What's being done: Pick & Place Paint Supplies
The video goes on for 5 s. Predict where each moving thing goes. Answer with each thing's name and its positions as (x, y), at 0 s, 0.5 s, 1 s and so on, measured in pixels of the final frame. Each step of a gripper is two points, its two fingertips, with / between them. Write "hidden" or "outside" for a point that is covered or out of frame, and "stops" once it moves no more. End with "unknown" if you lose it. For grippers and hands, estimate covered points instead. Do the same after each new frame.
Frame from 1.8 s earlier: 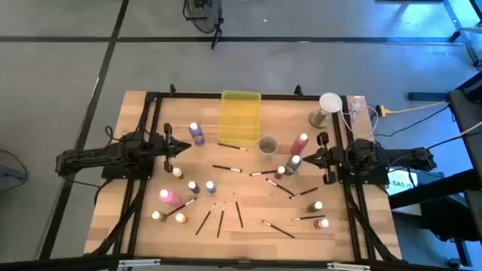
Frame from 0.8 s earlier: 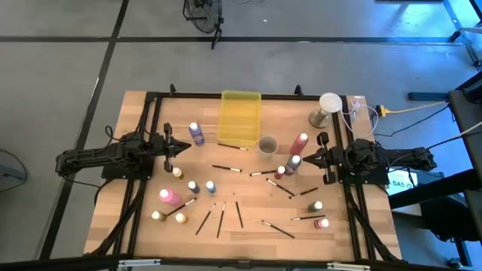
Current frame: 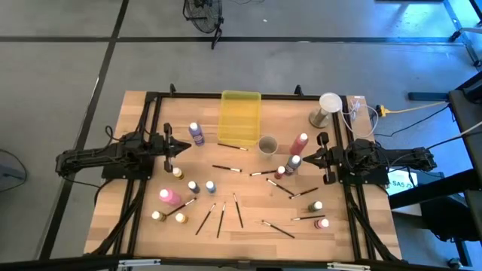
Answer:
robot's left gripper: (192, 146)/(192, 146) (192, 145)/(192, 146) (192, 145)/(192, 145) (191, 145)/(191, 145) (189, 136)/(189, 140) (177, 119)/(179, 127) (161, 107)/(164, 115) (175, 110)/(179, 117) (178, 105)/(183, 112) stops
robot's right gripper: (303, 159)/(303, 159) (303, 159)/(303, 159) (305, 158)/(305, 158) (305, 154)/(305, 153) (308, 154)/(307, 145) (308, 147)/(310, 134) (302, 139)/(308, 129) (300, 139)/(307, 130) (298, 140)/(306, 131) stops

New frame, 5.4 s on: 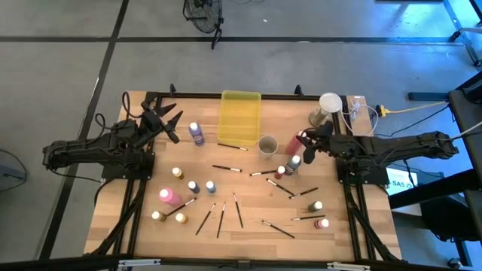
red paint bottle: (295, 143) (299, 122) (293, 94) (273, 82) (251, 75) (251, 78) (253, 88) (251, 92) (247, 96) (244, 97) (241, 97)
robot's right gripper: (297, 136)/(300, 132) (302, 116)/(306, 111) (297, 87)/(302, 82) (266, 70)/(269, 65) (252, 64)/(254, 60) (249, 69)/(251, 65) (249, 80)/(252, 75) (247, 82)/(250, 79) (243, 86)/(246, 83) (237, 87)/(240, 83) (236, 88)/(239, 84)

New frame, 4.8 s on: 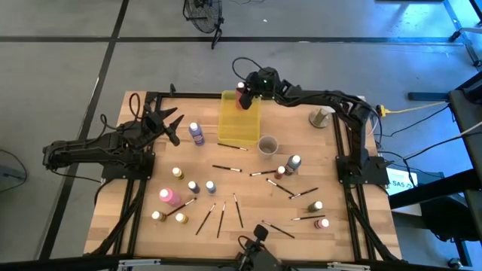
robot's left gripper: (179, 108)/(185, 115) (180, 109)/(185, 116) (180, 109)/(185, 116) (181, 110)/(186, 117) (188, 115)/(192, 123) (190, 114)/(194, 122) (191, 116)/(196, 126) (191, 119)/(197, 132) stops
robot's right gripper: (237, 87)/(239, 83) (236, 88)/(239, 85) (234, 92)/(239, 85) (237, 85)/(243, 77) (241, 111)/(242, 100) (238, 139)/(237, 126) stops

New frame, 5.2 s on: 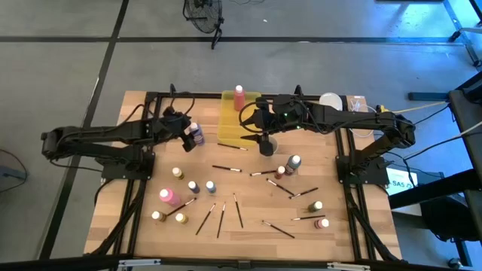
purple paint bottle: (197, 134) (197, 134) (197, 133) (198, 124) (199, 114) (200, 105) (219, 100) (228, 101) stops
robot's left gripper: (192, 118)/(199, 130) (193, 120)/(200, 131) (194, 120)/(200, 130) (195, 124)/(198, 129) (197, 121)/(200, 126) (196, 95)/(199, 100) (217, 86)/(220, 91) (228, 89)/(230, 92) stops
robot's right gripper: (241, 138)/(240, 125) (241, 138)/(240, 125) (241, 138)/(240, 125) (241, 138)/(240, 125) (241, 138)/(241, 126) (240, 142)/(239, 129) (240, 155)/(237, 142) stops

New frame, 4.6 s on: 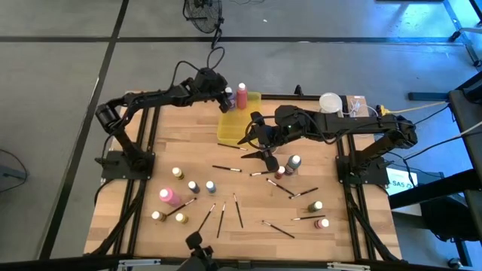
robot's left gripper: (229, 89)/(232, 93) (230, 89)/(233, 94) (229, 88)/(233, 94) (226, 83)/(230, 89) (224, 127)/(223, 135) (237, 148)/(235, 157) (240, 162)/(238, 170) (240, 169)/(238, 177) stops
robot's right gripper: (241, 157)/(238, 144) (241, 157)/(238, 144) (242, 158)/(238, 145) (242, 158)/(239, 145) (247, 162)/(244, 150) (259, 185)/(255, 173) (263, 184)/(266, 172) (268, 190)/(271, 177) (269, 194)/(273, 181) stops

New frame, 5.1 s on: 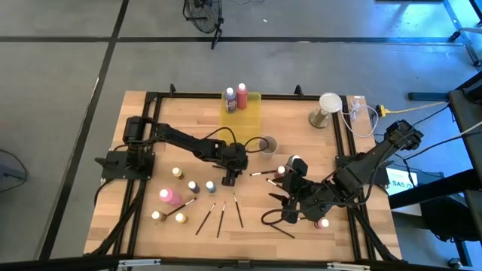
black paintbrush: (227, 168) (227, 168) (226, 169) (230, 168) (237, 165) (236, 165) (235, 171) stops
robot's left gripper: (240, 168)/(238, 175) (240, 169)/(238, 175) (239, 174)/(238, 175) (238, 173)/(238, 173) (247, 162)/(247, 162) (244, 162)/(244, 162) (237, 168)/(237, 169) stops
robot's right gripper: (269, 194)/(273, 181) (269, 194)/(273, 181) (269, 194)/(273, 181) (268, 193)/(272, 180) (269, 193)/(272, 181) (264, 180)/(270, 168) (251, 187)/(255, 173) (242, 184)/(245, 171) (237, 178)/(239, 163) (235, 174)/(236, 162) (234, 168)/(235, 164)

